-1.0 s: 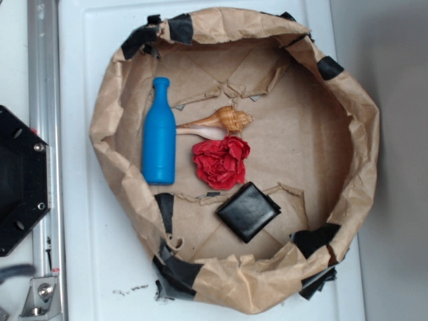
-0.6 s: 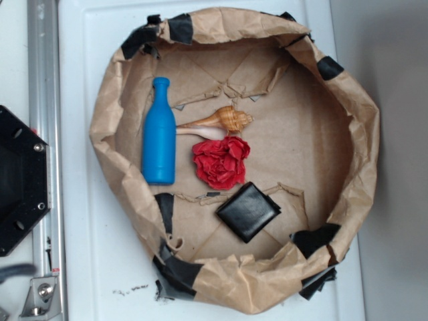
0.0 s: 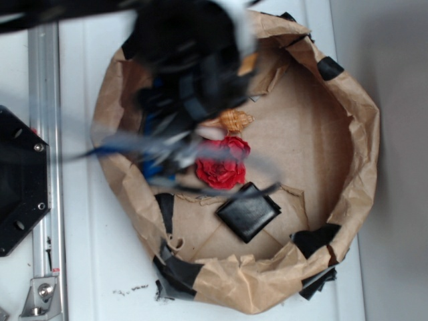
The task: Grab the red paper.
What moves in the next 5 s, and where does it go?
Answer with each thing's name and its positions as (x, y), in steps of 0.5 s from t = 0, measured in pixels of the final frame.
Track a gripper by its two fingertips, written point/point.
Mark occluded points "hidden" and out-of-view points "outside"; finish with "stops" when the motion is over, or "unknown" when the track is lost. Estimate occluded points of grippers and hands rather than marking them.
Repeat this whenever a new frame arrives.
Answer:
crumpled red paper: (221, 162) (221, 162) (209, 152) (197, 147) hidden (212, 148) (213, 150) (214, 151) (215, 151) (218, 151) (221, 157)
blue plastic bottle: (159, 133) (159, 133) (159, 133) (153, 132) (150, 132) (166, 139) stops
orange spiral seashell: (218, 124) (218, 124) hidden hidden hidden (203, 111) (203, 114) hidden (203, 114) stops
black robot gripper: (155, 114)/(195, 136) (217, 133)/(254, 160) (194, 152)/(237, 178) (187, 138)/(232, 165) (179, 140)/(223, 165) (206, 125)/(247, 151) (225, 110)/(266, 136) (192, 110)/(234, 136) (202, 124)/(243, 150) (212, 130)/(252, 160) (201, 130)/(243, 156)

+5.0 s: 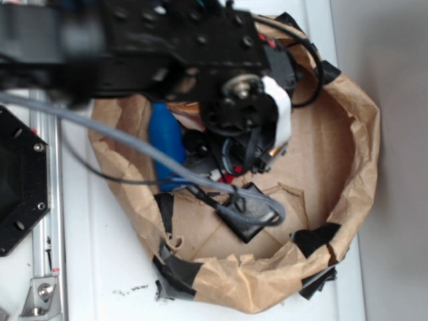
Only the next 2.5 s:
crumpled red paper: (221, 157) (222, 157) (223, 158) (227, 161) (245, 169) (244, 169)
blue plastic bottle: (168, 139) (168, 139) (168, 139) (162, 140) (158, 140) (158, 140)
orange spiral seashell: (203, 114) hidden hidden (198, 117) (195, 120) (195, 120)
black leather wallet: (248, 212) (248, 212) (248, 212) (250, 213) (257, 215) (257, 215)
black robot gripper: (201, 130)/(243, 156) (191, 116)/(233, 143) (182, 102)/(224, 129) (194, 116)/(234, 143) (224, 137)/(260, 164) (222, 138)/(258, 164)

